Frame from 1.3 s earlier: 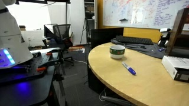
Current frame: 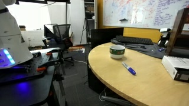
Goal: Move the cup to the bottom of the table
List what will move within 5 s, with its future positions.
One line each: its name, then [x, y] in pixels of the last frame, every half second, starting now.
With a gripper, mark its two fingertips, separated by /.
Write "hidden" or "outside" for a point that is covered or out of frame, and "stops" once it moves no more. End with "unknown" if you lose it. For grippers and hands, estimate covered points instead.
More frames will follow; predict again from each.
green and white cup: [117, 52] [117, 52] [117, 52] [117, 52] [117, 52] [116, 51] [116, 51] [106, 50] [99, 50] stops
black robot gripper: outside outside [110, 33]/[123, 32] [113, 40]/[125, 40] [118, 48]/[126, 49] [122, 50]/[124, 51] [122, 50]/[123, 50] [111, 49]/[112, 50] [104, 49]/[105, 50] [103, 50]/[104, 50] [101, 47]/[106, 48]

